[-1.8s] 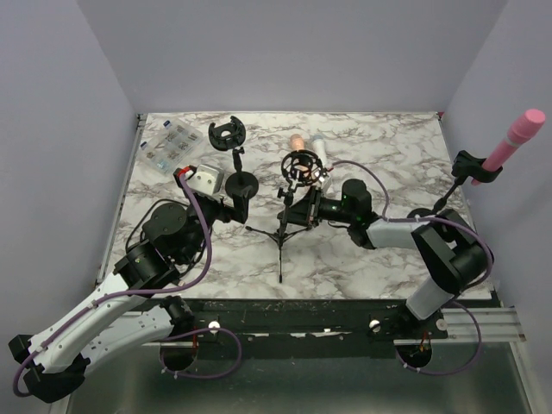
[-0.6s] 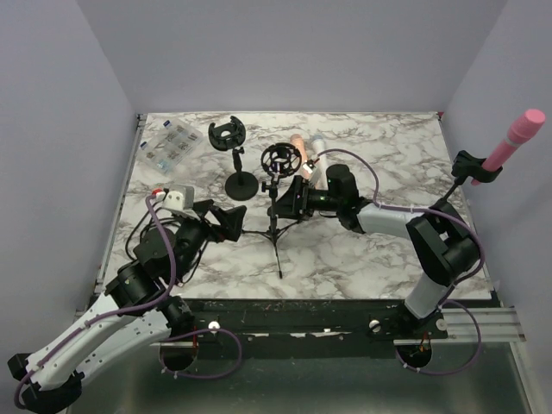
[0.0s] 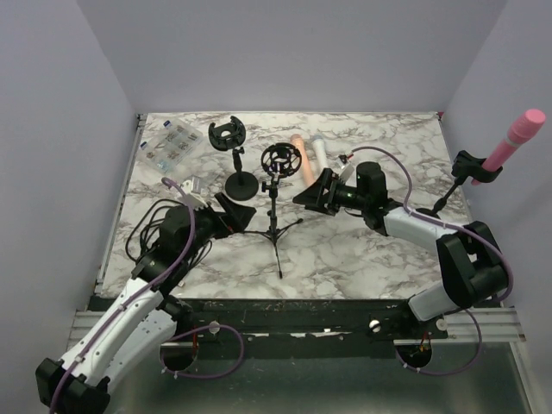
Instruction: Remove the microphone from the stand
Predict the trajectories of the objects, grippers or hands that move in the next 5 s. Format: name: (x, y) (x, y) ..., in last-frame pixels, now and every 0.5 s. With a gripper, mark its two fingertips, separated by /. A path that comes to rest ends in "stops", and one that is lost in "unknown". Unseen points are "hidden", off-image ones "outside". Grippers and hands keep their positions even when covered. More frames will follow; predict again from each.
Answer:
black tripod stand with shock mount: (274, 207) (276, 208) (276, 208) (274, 205) (274, 205) (270, 210) (274, 224) stops
robot's left gripper: (234, 214)/(255, 209) (268, 217)/(274, 211) (273, 215)/(276, 211) (273, 214)/(275, 211) (268, 212)/(272, 209) (250, 225)/(272, 212) (245, 218)/(263, 202) (243, 228)/(258, 209) (227, 198)/(248, 192) (211, 156)/(241, 162) (200, 168)/(232, 177)
robot's right gripper: (294, 200)/(304, 207) (299, 210)/(310, 214) (298, 226)/(310, 227) (289, 236)/(304, 228) (292, 233)/(308, 224) (294, 234)/(310, 225) (294, 235)/(310, 226) (294, 236)/(311, 227) (295, 236)/(313, 227) (284, 265)/(301, 255) (279, 265)/(293, 257)

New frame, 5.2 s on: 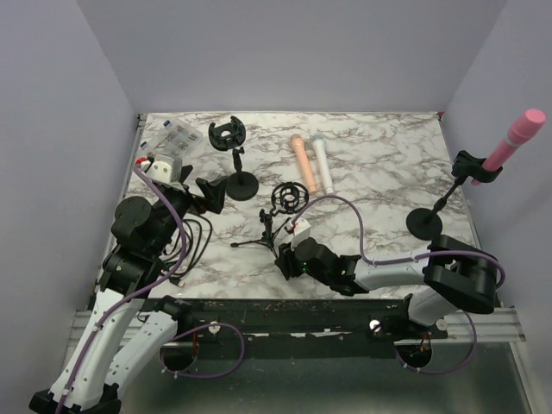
black tripod stand with shock mount: (272, 225) (258, 220) (242, 215) (230, 213) (228, 217) stops
robot's left gripper: (193, 165)/(227, 175) (191, 165)/(225, 173) (189, 165)/(223, 173) (187, 165)/(222, 173) (187, 166)/(222, 173) (190, 166)/(224, 174) (192, 167)/(226, 176) (198, 170)/(232, 181) (200, 170)/(234, 181) (204, 170)/(237, 181) (207, 170)/(239, 181)
robot's right gripper: (276, 260)/(285, 254) (266, 251)/(269, 250) (245, 237)/(247, 235) (245, 237)/(257, 228) (270, 215)/(292, 204) (335, 175)/(368, 176) (411, 142)/(443, 158) (463, 126)/(493, 148) (481, 116)/(511, 138) (478, 125)/(508, 148) (492, 133)/(520, 156)

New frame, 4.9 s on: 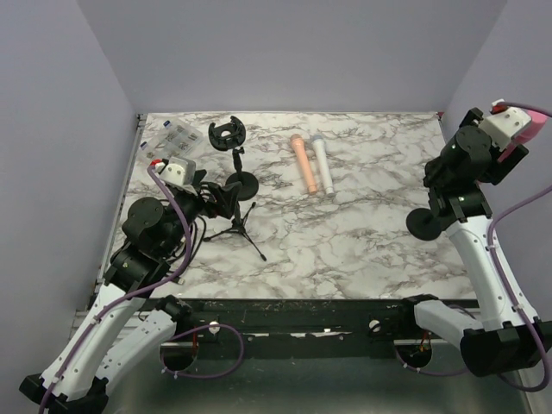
pink microphone: (513, 144) (509, 143) (506, 143) (484, 140) (435, 137) (363, 146) (317, 148) (320, 134) stops
black round-base stand with clip: (450, 197) (449, 196) (447, 195) (425, 195) (379, 206) (324, 228) (294, 230) (296, 208) stops
robot's left gripper: (207, 170)/(239, 181) (208, 170)/(240, 182) (208, 171)/(240, 182) (207, 171)/(239, 182) (206, 171)/(238, 182) (206, 171)/(239, 182) (212, 172)/(243, 186) (254, 178)/(275, 199) (275, 182)/(301, 206) (286, 168)/(316, 187) (286, 165)/(318, 182)
robot's right gripper: (489, 132)/(517, 156) (502, 129)/(528, 153) (502, 135)/(515, 145) (477, 132)/(491, 140) (430, 131)/(444, 134) (329, 153)/(338, 148) (301, 150)/(311, 144) (306, 138)/(318, 133) stops

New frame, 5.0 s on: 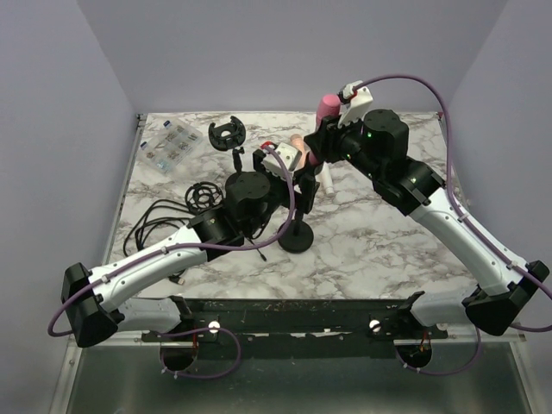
pink microphone: (322, 135) (321, 135) (328, 122) (371, 107) (378, 123) (385, 138) (386, 143) (386, 145) (382, 147) (370, 158) (358, 190)
robot's left gripper: (286, 165)/(318, 182) (303, 175)/(309, 179) (295, 182)/(304, 187) (290, 180)/(307, 191) (282, 178)/(311, 199) (285, 154)/(316, 175) (292, 160)/(315, 175) (298, 175)/(309, 182) (297, 188)/(308, 194) (285, 168)/(314, 188) (218, 155)/(255, 177)
robot's right gripper: (306, 137)/(318, 133) (304, 139)/(316, 134) (310, 118)/(323, 115) (351, 103)/(366, 101) (368, 132)/(383, 131) (370, 137)/(385, 136) (372, 138)/(387, 138) (371, 140)/(385, 140) (367, 143)/(382, 142) (355, 152)/(369, 151) (344, 199)/(357, 199)

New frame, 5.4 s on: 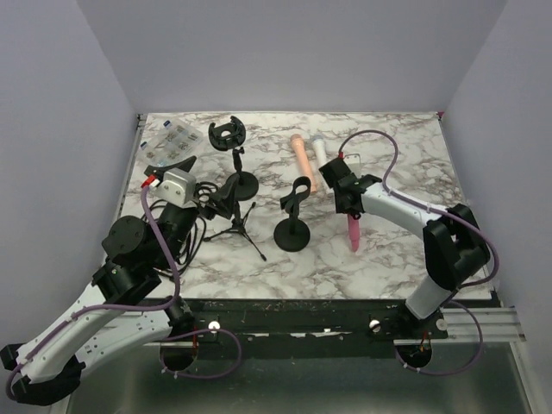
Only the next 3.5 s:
pink microphone: (353, 219) (351, 193) (347, 172) (345, 167) (342, 167) (338, 167) stops
robot's left gripper: (199, 157)/(238, 174) (190, 156)/(230, 171) (188, 155)/(229, 170) (190, 155)/(231, 170) (192, 154)/(232, 170) (193, 155)/(234, 170) (196, 158)/(235, 173) (176, 162)/(216, 176)
robot's right gripper: (348, 207)/(360, 206) (350, 185)/(361, 185) (343, 164)/(353, 162) (336, 162)/(349, 160) (332, 162)/(350, 159) (336, 141)/(360, 141) (352, 142)/(382, 144) (407, 151)/(442, 151)

